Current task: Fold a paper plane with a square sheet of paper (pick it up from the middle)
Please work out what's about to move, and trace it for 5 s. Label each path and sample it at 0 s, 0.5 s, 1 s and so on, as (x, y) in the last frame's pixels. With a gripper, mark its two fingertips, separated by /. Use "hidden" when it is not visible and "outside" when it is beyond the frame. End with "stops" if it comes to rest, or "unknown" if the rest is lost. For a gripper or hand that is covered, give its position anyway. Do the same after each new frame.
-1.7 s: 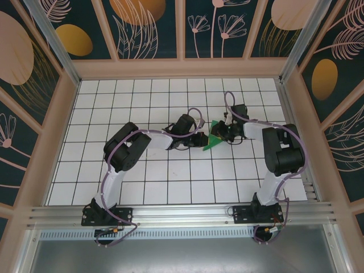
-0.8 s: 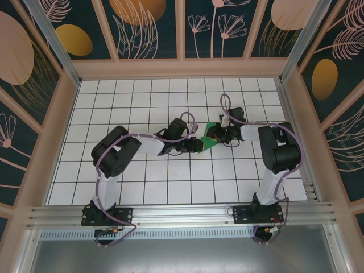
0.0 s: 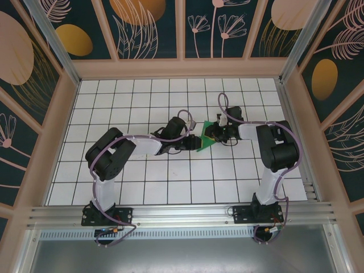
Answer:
green folded paper: (208, 135) (208, 135) (208, 135) (206, 135) (210, 130) (213, 123) (198, 135) stops
robot's left gripper: (199, 144)/(202, 144) (203, 142)/(204, 142) (200, 144)/(201, 144) (200, 145)/(200, 145) (199, 146)/(199, 146) (195, 147)/(197, 147) (195, 144)/(196, 144) (191, 146)/(192, 146) stops
robot's right gripper: (204, 134)/(207, 136) (204, 134)/(207, 136) (204, 134)/(206, 136) (202, 137)/(203, 138) (211, 126)/(211, 126) (208, 126)/(209, 126) (193, 137)/(194, 137) (192, 137)/(193, 138) (197, 130)/(198, 131) (195, 134)/(197, 135) (199, 126)/(200, 127)

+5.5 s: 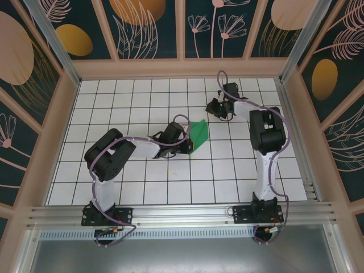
green folded paper: (198, 135) (198, 138) (197, 139) (198, 139) (199, 134) (201, 126) (202, 122) (201, 119) (197, 112) (193, 110) (189, 110)
robot's left gripper: (191, 147)/(192, 147) (178, 134)/(187, 132) (180, 138)/(187, 138) (189, 141)/(194, 143) (192, 143)/(193, 143) (193, 124)/(193, 124) (195, 124)/(195, 124) (194, 125)/(195, 124) (181, 128)/(186, 124) (185, 122)/(187, 121) (186, 121)/(188, 120)
robot's right gripper: (207, 110)/(209, 112) (205, 120)/(212, 123) (200, 130)/(207, 135) (199, 127)/(206, 133) (205, 124)/(212, 131) (204, 122)/(210, 127) (201, 116)/(206, 120) (199, 116)/(199, 117) (195, 111)/(196, 111) (188, 110)/(188, 111) (186, 109)/(187, 110)

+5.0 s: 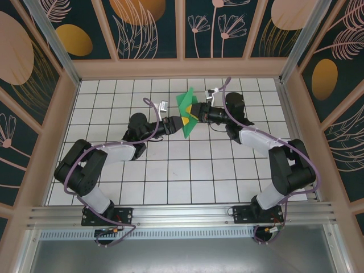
green folded paper: (189, 110) (189, 112) (161, 108) (154, 125) (158, 127) (158, 127) (157, 127) (157, 128) (159, 131) (162, 136) (165, 142)
robot's left gripper: (186, 121)/(188, 120) (186, 122)/(186, 122) (161, 119)/(162, 119) (154, 132)/(155, 132) (155, 129)/(171, 131) (129, 132)/(145, 125) (121, 135)/(135, 125) (122, 135)/(136, 125) (129, 133)/(141, 125) (147, 129)/(153, 126) (161, 129)/(165, 127)
robot's right gripper: (186, 109)/(187, 110) (192, 106)/(195, 110) (210, 112)/(218, 116) (217, 116)/(225, 121) (214, 119)/(223, 124) (161, 126)/(171, 127) (156, 131)/(167, 133) (157, 133)/(163, 134) (163, 136)/(163, 136) (168, 140)/(168, 140) (171, 142)/(171, 142)

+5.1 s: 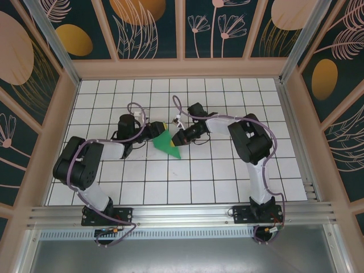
green folded paper: (166, 143) (167, 144) (167, 144) (167, 144) (167, 143) (167, 142) (167, 142) (168, 142) (167, 140) (167, 137) (167, 134)
robot's left gripper: (163, 128)/(167, 126) (166, 129)/(168, 128) (165, 130)/(167, 129) (166, 130)/(168, 129) (159, 125)/(164, 122) (152, 147)/(158, 142) (159, 149)/(163, 144) (158, 150)/(162, 143) (162, 145)/(163, 144) (162, 141)/(162, 141) (162, 140)/(163, 139)
robot's right gripper: (171, 145)/(172, 145) (173, 146)/(175, 146) (180, 137)/(186, 136) (170, 142)/(175, 141) (175, 139)/(179, 140) (178, 140)/(179, 140) (178, 140)/(178, 140) (178, 141)/(178, 141) (177, 140)/(178, 141) (180, 136)/(188, 134) (167, 149)/(172, 142)

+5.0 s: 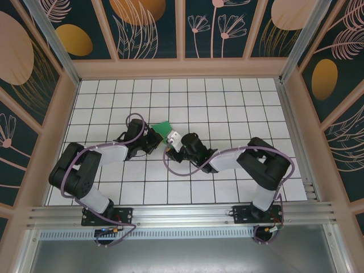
green folded paper: (167, 134) (167, 134) (166, 136) (166, 138) stops
robot's left gripper: (162, 140)/(163, 139) (162, 139)/(162, 139) (162, 140)/(162, 140) (148, 133)/(154, 125) (149, 136)/(155, 129) (157, 137)/(162, 133) (162, 138)/(166, 135) (163, 142)/(166, 139) stops
robot's right gripper: (167, 149)/(172, 142) (169, 149)/(172, 144) (169, 143)/(169, 142) (168, 145)/(168, 145) (170, 140)/(170, 140) (170, 143)/(170, 143) stops

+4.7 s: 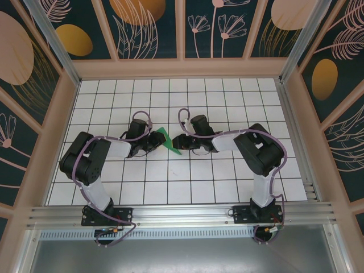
robot's right gripper: (172, 144)/(175, 145) (172, 145)/(175, 145) (174, 150)/(174, 150) (174, 150)/(174, 150) (173, 150)/(174, 150) (174, 152)/(176, 152) (176, 155)/(177, 155) (171, 143)/(173, 143) (170, 151)/(171, 151) (170, 153)/(171, 153) (173, 155)/(174, 155)

